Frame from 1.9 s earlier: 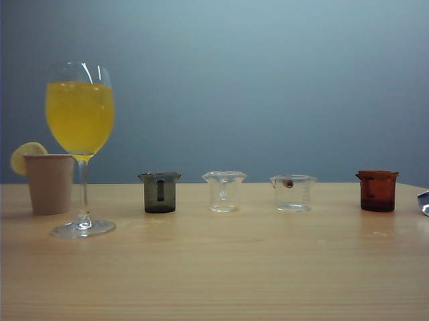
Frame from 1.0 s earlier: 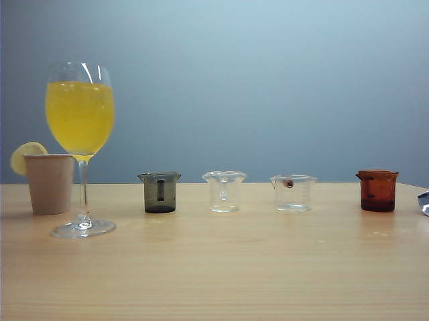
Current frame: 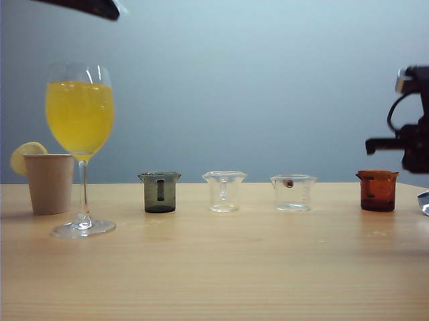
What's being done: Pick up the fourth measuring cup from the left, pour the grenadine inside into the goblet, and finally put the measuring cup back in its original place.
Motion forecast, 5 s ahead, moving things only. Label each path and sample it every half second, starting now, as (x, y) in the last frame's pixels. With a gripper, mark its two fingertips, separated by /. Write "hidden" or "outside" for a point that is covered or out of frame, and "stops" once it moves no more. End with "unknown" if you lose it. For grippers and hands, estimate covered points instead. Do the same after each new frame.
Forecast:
amber glass measuring cup: (377, 191) (377, 191) (377, 191) (376, 179) (359, 143) (291, 74) (209, 38) (154, 39) (131, 43) (122, 47) (116, 46)
robot's left gripper: (116, 15)/(116, 15) (120, 22)/(120, 22) (120, 22)/(120, 22) (119, 23)/(119, 23) (93, 8)/(93, 8) outside outside outside outside stops
robot's right gripper: (404, 164)/(405, 164) (357, 184)/(412, 182) (355, 191)/(405, 190) (364, 192)/(392, 192) (351, 153)/(379, 152) (276, 79)/(301, 80) (190, 21)/(216, 28) (132, 39)/(158, 45) (114, 45)/(139, 45) (99, 46)/(124, 43) (98, 49)/(121, 40)

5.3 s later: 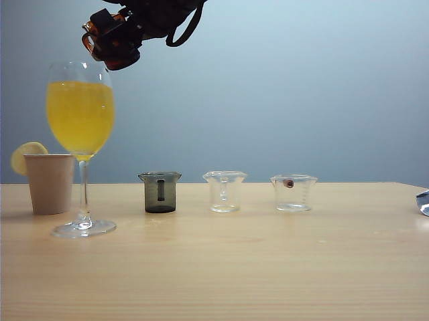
amber glass measuring cup: (113, 44) (109, 38) (102, 29) (97, 22) (94, 18) (92, 17) (92, 12) (91, 8) (89, 5) (85, 4) (85, 3)
robot's right gripper: (96, 50)/(115, 37) (97, 49)/(113, 32) (93, 40)/(107, 19) (90, 38)/(100, 13) (86, 41)/(96, 15) (87, 38)/(94, 10) (88, 36)/(93, 7) (88, 27)/outside (84, 26)/outside (83, 26)/outside (84, 26)/outside

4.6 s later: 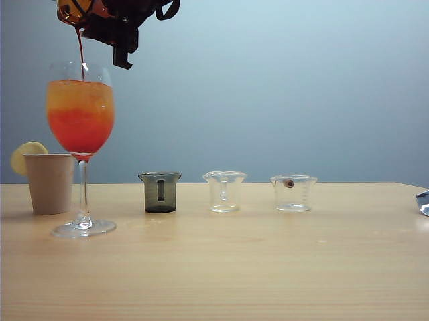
amber glass measuring cup: (85, 4) (85, 3) (84, 3) (83, 3) (84, 4) (85, 4) (83, 3) (81, 5) (97, 15) (129, 28) (204, 48)
robot's right gripper: (83, 26)/outside (84, 26)/outside (84, 22)/outside (80, 21)/outside (81, 21)/outside (80, 20)/outside (80, 16)/outside (80, 27)/outside (88, 34)/(95, 6) (110, 29)/(132, 20) (176, 49)/(199, 48)

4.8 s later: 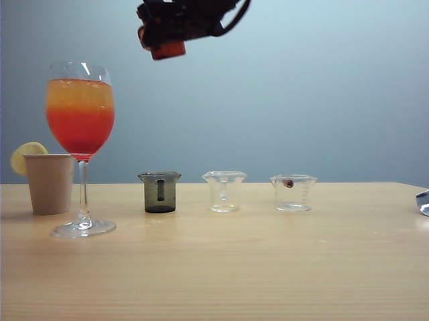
amber glass measuring cup: (164, 37) (278, 68) (361, 111) (367, 159) (349, 181) (351, 190) (347, 191) (342, 191) stops
robot's right gripper: (146, 41)/(169, 39) (241, 61)/(267, 59) (357, 117)/(390, 115) (341, 163)/(369, 163) (333, 185)/(359, 184) (332, 192)/(358, 192) (324, 201)/(359, 201) (333, 179)/(365, 180) (384, 127)/(385, 127) outside outside

